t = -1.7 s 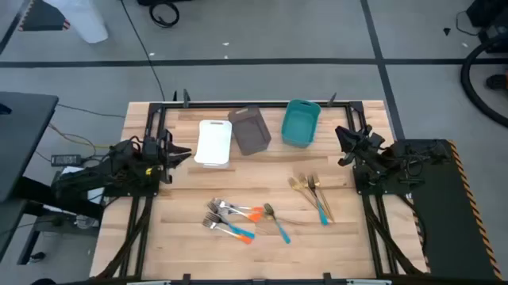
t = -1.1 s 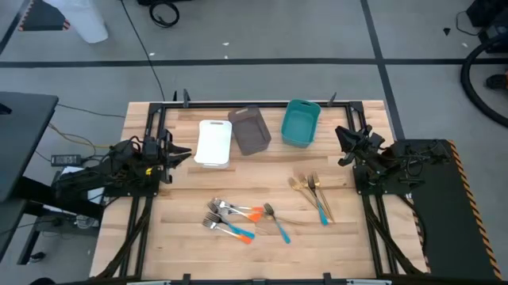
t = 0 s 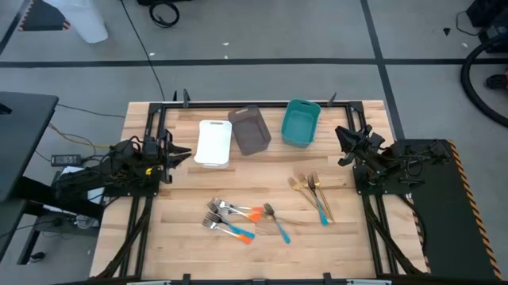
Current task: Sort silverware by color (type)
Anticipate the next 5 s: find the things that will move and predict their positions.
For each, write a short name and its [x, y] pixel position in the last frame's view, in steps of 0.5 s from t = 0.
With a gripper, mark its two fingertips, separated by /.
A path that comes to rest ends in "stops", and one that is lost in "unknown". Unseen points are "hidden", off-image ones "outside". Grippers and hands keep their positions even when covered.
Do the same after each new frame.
robot's left gripper: [191, 150]/[191, 153] [191, 150]/[191, 153] [191, 150]/[191, 153] [189, 148]/[189, 151] [178, 140]/[178, 144] [181, 134]/[181, 137] [201, 134]/[201, 138] [200, 131]/[200, 135] stops
robot's right gripper: [335, 129]/[337, 126] [335, 129]/[337, 126] [335, 129]/[337, 126] [335, 129]/[337, 126] [337, 127]/[339, 125] [337, 124]/[338, 123] [319, 131]/[320, 130] [299, 151]/[300, 150] [311, 179]/[312, 178] [321, 193]/[324, 190] [321, 194]/[325, 190]

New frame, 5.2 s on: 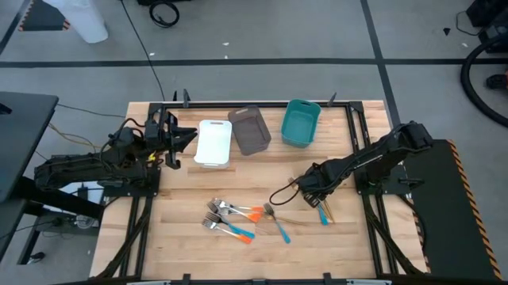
gold fork: [323, 196] [324, 197] [318, 186] [296, 174] [273, 160] [264, 145] [255, 130] [252, 124] [252, 124] [252, 125] [251, 130]
robot's right gripper: [321, 195]/[325, 191] [322, 193]/[323, 192] [319, 183]/[320, 183] [288, 167]/[289, 167] [262, 156]/[262, 155] [252, 130]/[252, 130] [247, 119]/[248, 119] [249, 115]/[250, 115] [253, 103]/[254, 103] [251, 118]/[252, 117] [250, 132]/[250, 131]

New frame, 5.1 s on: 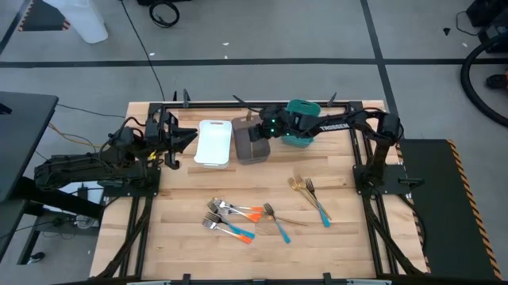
gold fork: [250, 131] [247, 130] [249, 133] [251, 137] [254, 141] [256, 146] stops
robot's left gripper: [197, 130]/[198, 133] [198, 130]/[198, 133] [198, 130]/[198, 133] [197, 129]/[198, 133] [198, 130]/[198, 133] [198, 130]/[198, 133] [198, 130]/[198, 133] [198, 129]/[198, 132] [202, 130]/[202, 133] [211, 132]/[212, 135] [211, 131]/[211, 134]
robot's right gripper: [249, 132]/[250, 132] [246, 126]/[246, 126] [253, 129]/[254, 129] [257, 137]/[258, 136] [255, 142]/[256, 141] [254, 143]/[257, 141] [255, 145]/[258, 142] [267, 171]/[269, 167] [283, 181]/[284, 175] [301, 186]/[302, 183] [319, 188]/[321, 186]

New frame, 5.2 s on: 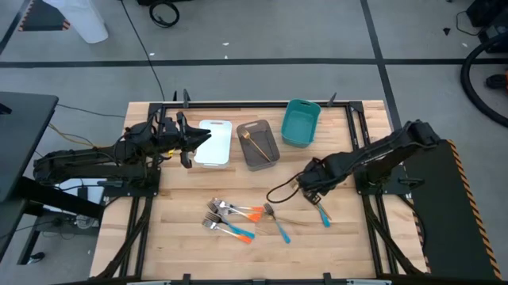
blue-handled fork: [317, 203] [317, 203] [317, 203] [320, 202] [322, 202] [324, 202] [322, 193] [314, 169] [306, 144] [300, 125] [301, 122]
robot's right gripper: [322, 189]/[324, 187] [316, 199]/[321, 195] [317, 203]/[320, 199] [320, 201]/[320, 201] [322, 200]/[322, 200] [322, 198]/[323, 198] [318, 188]/[318, 188] [312, 174]/[312, 174] [304, 142]/[304, 142] [299, 119]/[299, 119] [301, 114]/[301, 114]

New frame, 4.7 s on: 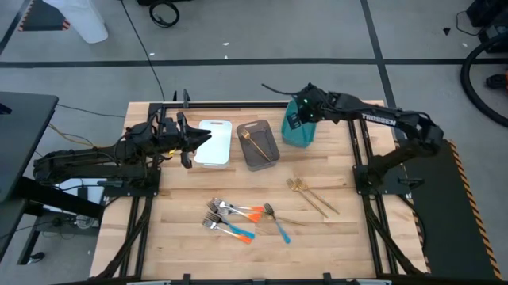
blue-handled fork: [300, 121] [301, 123] [303, 128] [305, 133] [307, 137] [305, 139] [303, 140] stops
teal basket: [300, 123] [300, 123] [303, 128] [306, 134] [309, 139] [308, 139] stops
robot's left gripper: [211, 132]/[212, 135] [211, 132]/[212, 135] [212, 133]/[212, 136] [212, 134]/[212, 137] [212, 134]/[212, 137] [212, 134]/[212, 137] [212, 134]/[212, 137] [212, 134]/[212, 137] [213, 142]/[212, 145] [211, 153]/[210, 157] [218, 184]/[217, 188]
robot's right gripper: [299, 115]/[299, 114] [300, 118]/[300, 118] [301, 127]/[301, 127] [304, 138]/[304, 138] [310, 137]/[310, 137] [304, 139]/[309, 137] [292, 151]/[298, 148] [294, 158]/[299, 154] [294, 152]/[299, 146] [291, 157]/[296, 150] [280, 173]/[284, 165]

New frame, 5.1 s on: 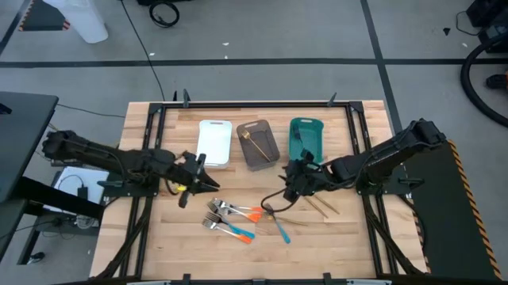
orange-handled fork: [239, 207] [239, 207] [239, 207] [239, 207] [239, 207] [239, 207] [239, 207] [239, 207] [239, 207] [231, 194] [222, 178]
robot's left gripper: [220, 187]/[219, 190] [223, 201]/[223, 205] [226, 214]/[225, 218] [231, 229]/[231, 232] [237, 215]/[236, 221] [241, 211]/[240, 217] [241, 212]/[240, 216] [240, 214]/[240, 215] [241, 213]/[240, 214] [233, 201]/[232, 202] [225, 180]/[225, 181]
robot's right gripper: [279, 177]/[282, 169] [279, 188]/[282, 181] stops

